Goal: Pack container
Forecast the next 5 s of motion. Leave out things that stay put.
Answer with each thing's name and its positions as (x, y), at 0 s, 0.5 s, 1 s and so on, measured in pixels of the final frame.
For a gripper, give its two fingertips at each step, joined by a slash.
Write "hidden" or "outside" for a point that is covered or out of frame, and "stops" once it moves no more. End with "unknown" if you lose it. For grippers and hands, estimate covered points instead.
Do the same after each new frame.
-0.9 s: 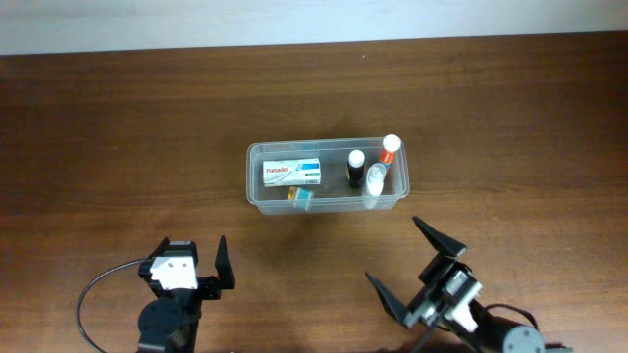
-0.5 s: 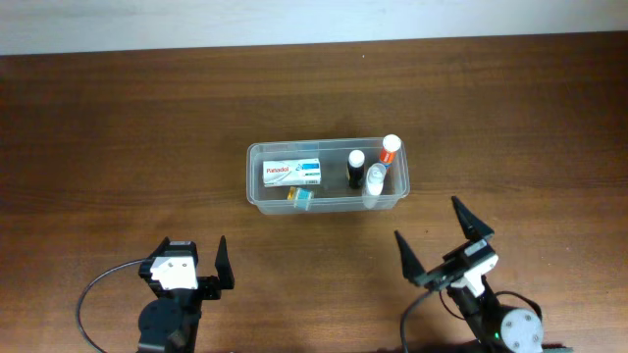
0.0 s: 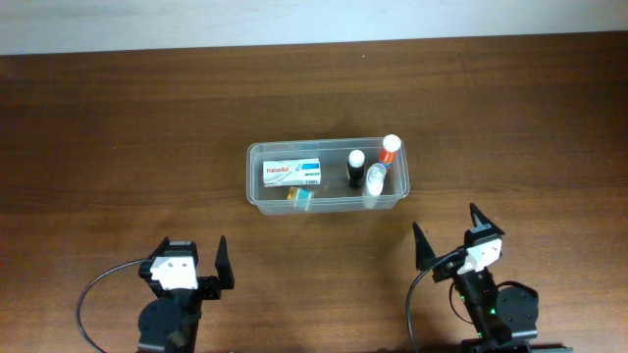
robot's left gripper: (170, 239)/(222, 238) (170, 239)/(222, 238) (170, 239)/(222, 238) (170, 239)/(222, 238) (139, 248)/(192, 236) stops

